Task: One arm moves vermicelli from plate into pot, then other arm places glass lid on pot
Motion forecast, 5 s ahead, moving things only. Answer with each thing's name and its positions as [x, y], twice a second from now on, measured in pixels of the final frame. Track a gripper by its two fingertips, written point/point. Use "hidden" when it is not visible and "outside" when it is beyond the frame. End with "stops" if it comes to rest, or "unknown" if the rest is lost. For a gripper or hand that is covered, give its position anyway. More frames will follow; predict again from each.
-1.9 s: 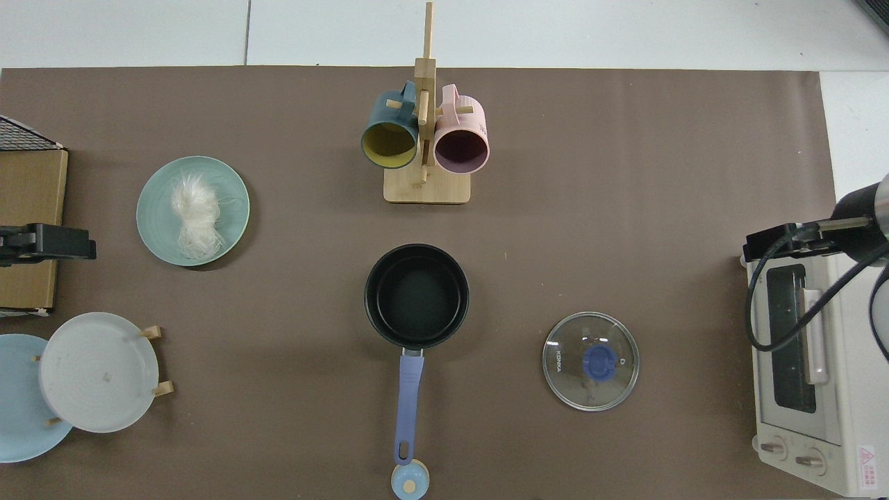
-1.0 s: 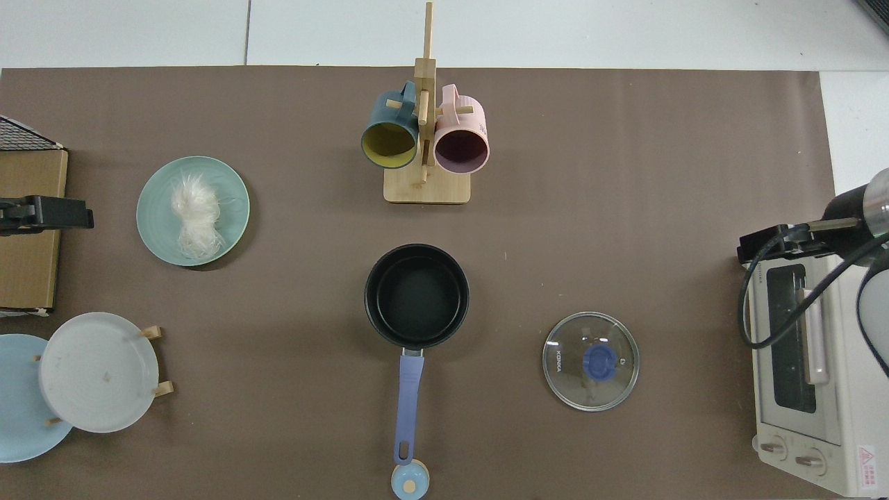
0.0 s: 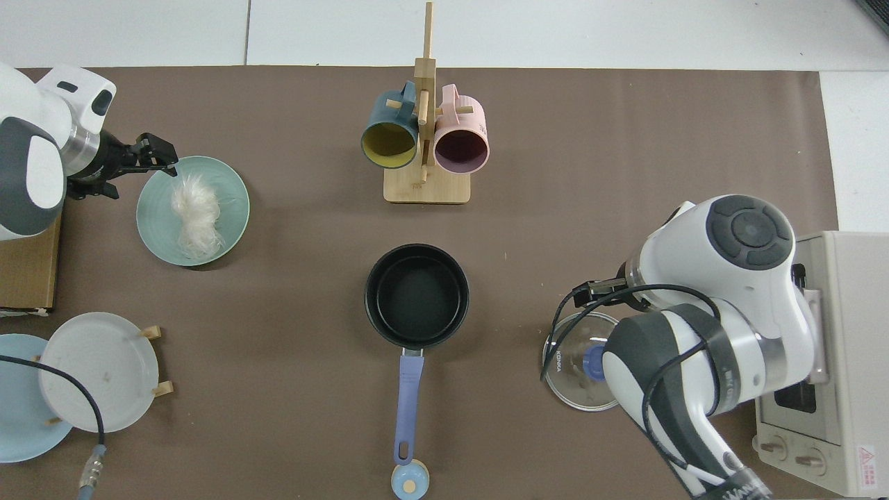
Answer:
white vermicelli bundle: [197, 215] [197, 215] [197, 215] [199, 218] [201, 217] [198, 211] [255, 233] [360, 281] [412, 303] [423, 305] [423, 297]
glass lid with blue knob: [590, 361] [590, 361] [590, 361] [590, 361] [590, 361] [590, 361] [590, 361] [589, 355] [607, 328] [627, 301] [614, 298]
robot's left gripper: [173, 171]/[119, 192] [203, 167]/[155, 188] [219, 193]/[171, 207] [219, 199]/[185, 209] [209, 192]/[187, 199] [211, 188]/[186, 196] [331, 230]/[306, 238] [402, 265]/[379, 272] [423, 277]/[402, 283] [429, 284]/[409, 290] [411, 253]/[359, 271]
robot's right gripper: [647, 294]/[591, 300] [621, 320]/[568, 328] [621, 337]/[570, 342] [620, 352]/[570, 357] [619, 358]/[570, 363] [618, 358]/[571, 363] [608, 359]/[579, 362] [603, 356]/[580, 359] [615, 318]/[590, 321] [648, 294]/[621, 296] [643, 294]/[615, 296]

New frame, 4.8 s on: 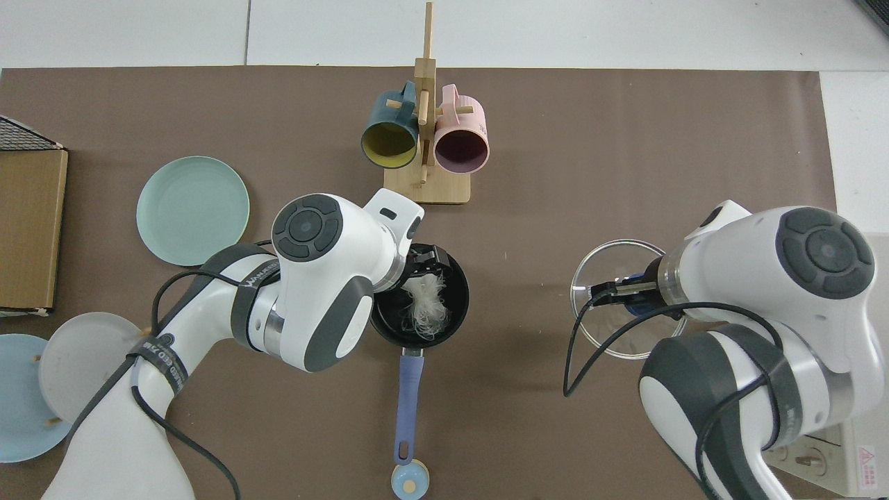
glass lid with blue knob: [629, 299] [583, 297] [500, 309] [441, 312] hidden hidden hidden [415, 295] stops
robot's left gripper: [435, 270]/[388, 284] [315, 229]/[253, 250] [179, 247]/[108, 264] [136, 251]/[63, 263] stops
robot's right gripper: [647, 293]/[620, 295] [602, 292]/[575, 293] [516, 308]/[489, 306] [457, 309]/[431, 304] [427, 300]/[402, 293] [433, 290]/[409, 282] stops

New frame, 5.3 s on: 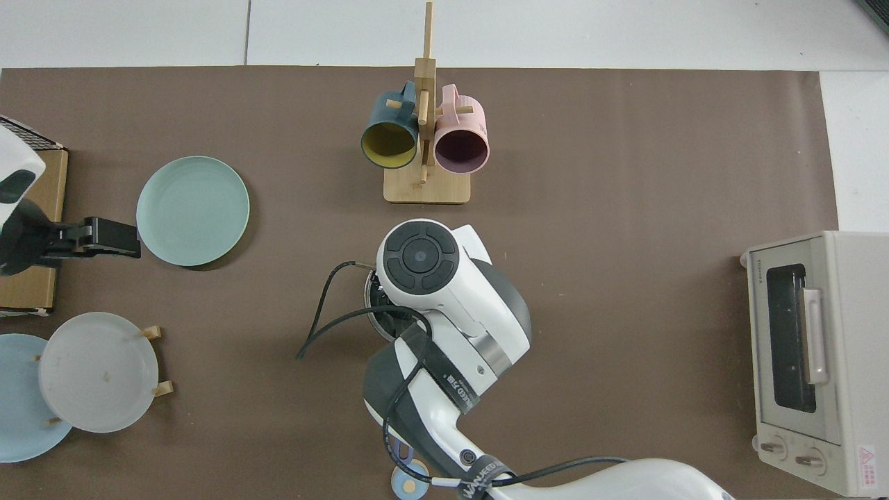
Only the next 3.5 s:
robot's right gripper: [435, 293]/[410, 285] [450, 297]/[400, 281] [458, 291]/[404, 272] [492, 284]/[432, 271] [607, 234]/[540, 232] [745, 219]/[675, 226] [826, 227]/[753, 233] [865, 237]/[790, 240]

